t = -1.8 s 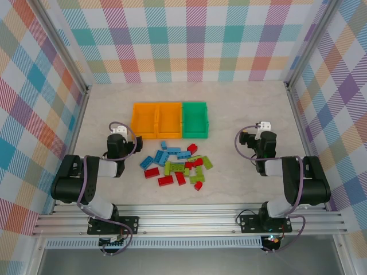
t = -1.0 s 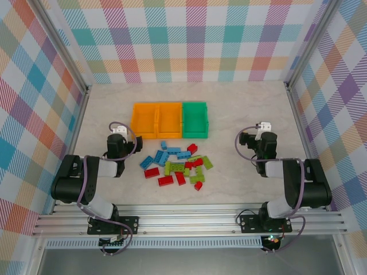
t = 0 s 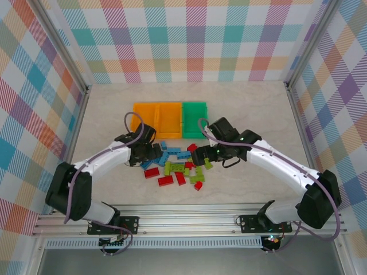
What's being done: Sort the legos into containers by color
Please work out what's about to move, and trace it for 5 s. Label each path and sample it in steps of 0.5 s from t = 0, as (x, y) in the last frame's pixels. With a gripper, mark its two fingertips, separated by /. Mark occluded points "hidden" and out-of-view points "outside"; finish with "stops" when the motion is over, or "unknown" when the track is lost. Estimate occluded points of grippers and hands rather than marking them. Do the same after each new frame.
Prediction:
long blue brick: (147, 163) (147, 163) (147, 161) (144, 156) hidden hidden hidden hidden (142, 126) hidden hidden
robot's left gripper: (138, 159)/(156, 154) (137, 165)/(149, 163) (139, 163)/(150, 161) (142, 157)/(146, 156) (140, 112)/(144, 110) (140, 115)/(148, 113) (150, 128)/(158, 127) (157, 144)/(166, 143) (159, 144)/(167, 143) (159, 140)/(164, 139) (141, 111)/(145, 110)
robot's right gripper: (196, 159)/(214, 155) (194, 160)/(212, 155) (194, 159)/(213, 154) (193, 154)/(212, 150) (196, 150)/(215, 147) (199, 151)/(218, 149) (194, 153)/(213, 151) (196, 153)/(215, 151) (199, 153)/(218, 151) (197, 154)/(215, 152) (196, 155)/(214, 153)

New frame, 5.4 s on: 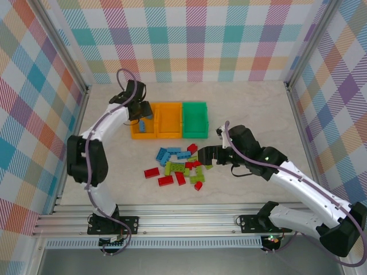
wide lime green brick: (177, 167) (177, 167) hidden hidden hidden hidden (169, 117) stops
robot's left gripper: (138, 114)/(147, 111) (165, 153)/(182, 157) (163, 168)/(183, 173) (169, 166)/(185, 168) (169, 160)/(181, 161) (162, 117)/(174, 116) (160, 112)/(176, 111) (158, 143)/(169, 165) (162, 171)/(162, 195) (161, 166)/(164, 190) (160, 161)/(165, 184)
robot's right gripper: (199, 155)/(217, 152) (205, 156)/(224, 154) (206, 158)/(225, 157) (206, 158)/(225, 157) (206, 158)/(225, 157) (206, 157)/(225, 156) (206, 159)/(224, 161) (192, 183)/(207, 186) (198, 183)/(202, 184) (202, 138)/(205, 139) (197, 119)/(202, 119)

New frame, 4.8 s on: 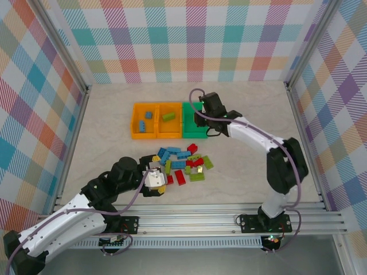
long blue brick: (161, 154) (161, 154) (161, 154) (161, 154) hidden hidden hidden (144, 116) hidden (141, 117) (141, 117)
long blue brick: (165, 158) (165, 158) (165, 158) (165, 158) (165, 158) (161, 150) (153, 128) (149, 118) (151, 122) stops
robot's left gripper: (160, 161)/(164, 184) (161, 159)/(166, 182) (157, 133)/(175, 145) (158, 154)/(170, 156) (162, 157)/(169, 157) (164, 153)/(168, 153) (153, 127)/(157, 127) (142, 112)/(151, 111) (147, 110)/(159, 112) (163, 156)/(168, 178) (165, 162)/(167, 185)
robot's right gripper: (197, 117)/(200, 117) (194, 116)/(203, 115) (204, 132)/(216, 131) (205, 156)/(218, 155) (206, 156)/(219, 156) (205, 153)/(218, 154) (205, 152)/(219, 153) (207, 152)/(221, 153) (205, 152)/(219, 153) (200, 163)/(213, 166) (198, 170)/(205, 171)

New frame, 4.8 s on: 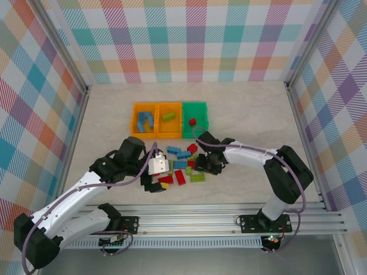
chunky red brick: (192, 149) (192, 149) (192, 149) (192, 149) (192, 149) (192, 149) (192, 149) (192, 148) (192, 148) (192, 147) (193, 126)
robot's left gripper: (166, 161)/(168, 184) (165, 161)/(167, 185) (165, 161)/(167, 185) (164, 158)/(168, 181) (161, 153)/(168, 174) (161, 152)/(169, 173) (173, 133)/(188, 140) (186, 146)/(199, 150) (189, 146)/(197, 150) (191, 143)/(196, 145) (195, 107)/(201, 108)
robot's right gripper: (198, 170)/(207, 172) (197, 168)/(208, 170) (201, 168)/(207, 170) (185, 136)/(190, 136) (171, 116)/(179, 116) (182, 121)/(191, 119) (212, 155)/(225, 153) (217, 159)/(234, 158) (218, 161)/(236, 161) stops

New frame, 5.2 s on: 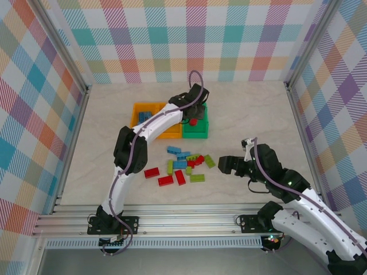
long lime green brick: (209, 162) (209, 162) hidden hidden hidden hidden (171, 126) stops
long red brick: (152, 172) (152, 172) (152, 172) (152, 172) hidden hidden hidden (152, 172) (152, 172) (153, 170) (172, 130)
robot's left gripper: (191, 110)/(200, 112) (188, 123)/(198, 131) (164, 173)/(164, 195) (166, 169)/(165, 192) (152, 152)/(159, 175) (157, 155)/(162, 178) (155, 158)/(160, 180) (152, 162)/(155, 180) (152, 164)/(155, 177) (152, 171)/(153, 175) (170, 128)/(173, 132)
robot's right gripper: (220, 160)/(237, 161) (212, 167)/(229, 166) (206, 165)/(218, 163) (211, 164)/(216, 162) (183, 136)/(188, 135) (172, 117)/(180, 116) (184, 129)/(193, 125) (195, 165)/(203, 159) (197, 170)/(204, 164) (199, 170)/(207, 164) (200, 164)/(209, 159)

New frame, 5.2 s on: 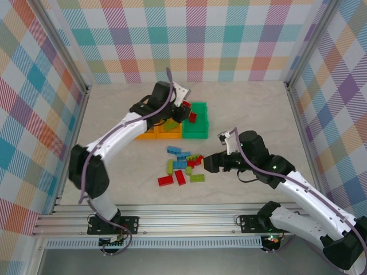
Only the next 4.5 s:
long red brick: (185, 104) (197, 125) (198, 125) (199, 125) stops
long red brick: (199, 160) (199, 160) (199, 160) hidden hidden hidden (194, 120) (193, 127) stops
robot's left gripper: (184, 108)/(188, 111) (193, 117)/(199, 119) (182, 115)/(192, 120) (162, 163)/(164, 187) (163, 169)/(162, 193) (163, 167)/(162, 191) (162, 166)/(163, 190) (162, 159)/(170, 181) (163, 145)/(181, 147) (168, 156)/(183, 149)
robot's right gripper: (202, 161)/(213, 157) (205, 162)/(216, 159) (204, 161)/(217, 160) (196, 157)/(209, 160) (196, 161)/(206, 164) (201, 153)/(205, 153) (192, 115)/(196, 114) (195, 114)/(204, 113) (211, 147)/(229, 143) (209, 151)/(226, 149)

